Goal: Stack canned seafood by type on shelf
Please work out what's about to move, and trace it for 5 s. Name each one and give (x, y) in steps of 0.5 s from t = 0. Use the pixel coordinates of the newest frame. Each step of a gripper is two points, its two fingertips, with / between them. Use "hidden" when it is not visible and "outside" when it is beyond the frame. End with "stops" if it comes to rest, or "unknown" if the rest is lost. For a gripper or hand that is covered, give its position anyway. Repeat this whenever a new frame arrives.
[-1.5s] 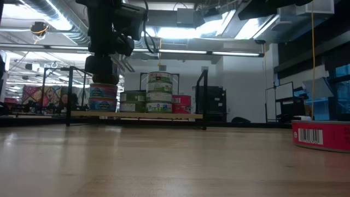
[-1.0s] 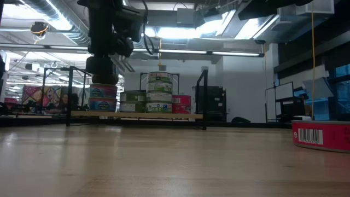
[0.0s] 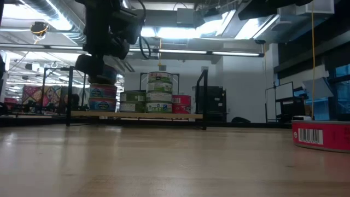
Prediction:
robot's left gripper: (98, 68)/(94, 80) (94, 67)/(89, 78) (89, 65)/(84, 77) (99, 57)/(96, 67) (114, 54)/(121, 54) (198, 43)/(218, 16) (256, 94)/(282, 61) (266, 122)/(291, 86) (278, 98)/(301, 62) (289, 130)/(316, 94) (285, 145)/(311, 113)
robot's right gripper: (268, 7)/(240, 19) (268, 7)/(240, 19) (268, 7)/(240, 18) (296, 7)/(263, 26) outside/(304, 24) outside outside outside/(345, 87) outside/(340, 85) outside/(340, 84) outside/(343, 85)

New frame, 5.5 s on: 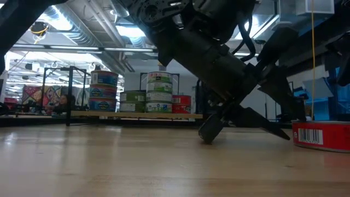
red seafood can: (326, 136) (326, 129) (327, 123) (327, 122) (327, 122) (326, 121) (326, 118) (316, 95) (280, 69) (231, 49) (192, 36)
robot's left gripper: (287, 141)/(301, 124) (285, 138)/(292, 131) (290, 132)/(290, 132) (290, 131)/(290, 131) (290, 130)/(290, 130) (288, 130)/(288, 130) (289, 131)/(289, 130) (276, 91)/(276, 91) (215, 32)/(215, 32) (188, 16)/(188, 16) (182, 20)/(182, 20)
robot's right gripper: outside/(342, 85) outside/(342, 85) outside/(345, 86) outside/(343, 95) outside/(328, 101) outside/(327, 100) outside/(318, 110) outside/(328, 104) (263, 55)/(256, 44) (208, 32)/(206, 23) (196, 42)/(194, 34)

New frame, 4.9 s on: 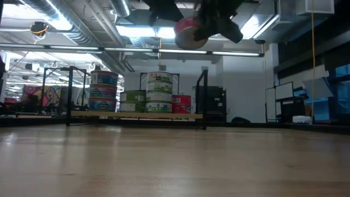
red seafood can: (191, 33) (192, 48) (188, 50) (183, 47) (181, 46) (180, 46) (181, 46) (178, 46) (180, 47) (183, 60) (181, 65)
robot's left gripper: (184, 21)/(184, 21) (181, 17)/(181, 17) (179, 20)/(179, 21) (176, 30)/(174, 34) (177, 37)/(174, 41) (178, 40)/(175, 45) (177, 40)/(175, 43) (175, 41)/(173, 45) (175, 40)/(174, 44) (181, 57)/(179, 62) (179, 60)/(177, 64)
robot's right gripper: (196, 38)/(194, 31) (196, 52)/(195, 45) (193, 56)/(193, 51) (185, 50)/(186, 46) (183, 49)/(185, 45) (183, 49)/(184, 45) (183, 49)/(184, 45) (186, 52)/(189, 44) (197, 29)/(201, 21) (225, 22)/(223, 24) (225, 31)/(222, 34)

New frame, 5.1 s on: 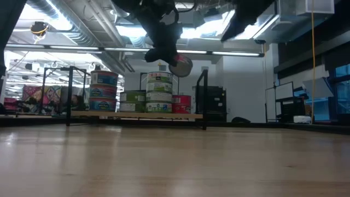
red seafood can: (180, 66) (177, 68) (176, 70) (173, 72) (174, 78) (176, 85) (177, 86) (181, 87) stops
robot's left gripper: (179, 60)/(176, 65) (175, 62)/(171, 67) (173, 65)/(169, 69) (171, 67)/(165, 72) (172, 77)/(166, 82) (174, 81)/(167, 86) (176, 79)/(170, 84) (179, 82)/(173, 88) stops
robot's right gripper: (224, 36)/(221, 40) (222, 59)/(223, 67) (223, 70)/(225, 79) (217, 72)/(219, 83) (210, 84)/(214, 92) (207, 94)/(213, 100) stops

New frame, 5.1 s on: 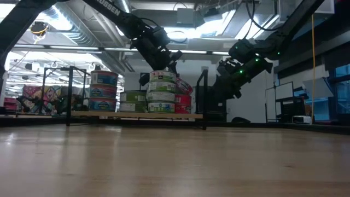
robot's left gripper: (179, 84)/(173, 89) (179, 84)/(173, 89) (179, 84)/(173, 89) (179, 84)/(173, 89) (179, 84)/(173, 89) (180, 83)/(174, 89) (180, 84)/(174, 89) (179, 83)/(173, 89) (181, 82)/(172, 90) (175, 87)/(165, 94) (178, 80)/(169, 88)

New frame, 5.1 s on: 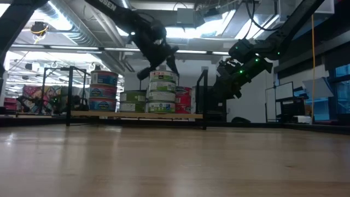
robot's left gripper: (178, 76)/(169, 84) (165, 45)/(160, 53) (139, 31)/(137, 32) outside outside (96, 22)/(96, 20) (92, 28)/(91, 27) (92, 29)/(91, 28) (94, 34)/(94, 33) (94, 42)/(94, 41) (97, 57)/(97, 56)
robot's right gripper: (207, 95)/(213, 100) (207, 95)/(213, 100) (208, 96)/(214, 101) (207, 82)/(210, 90) (232, 29)/(228, 42) (270, 9)/(259, 26) outside/(285, 17) (292, 27)/(276, 45) (282, 38)/(269, 55) (281, 50)/(270, 63) (283, 51)/(270, 62)

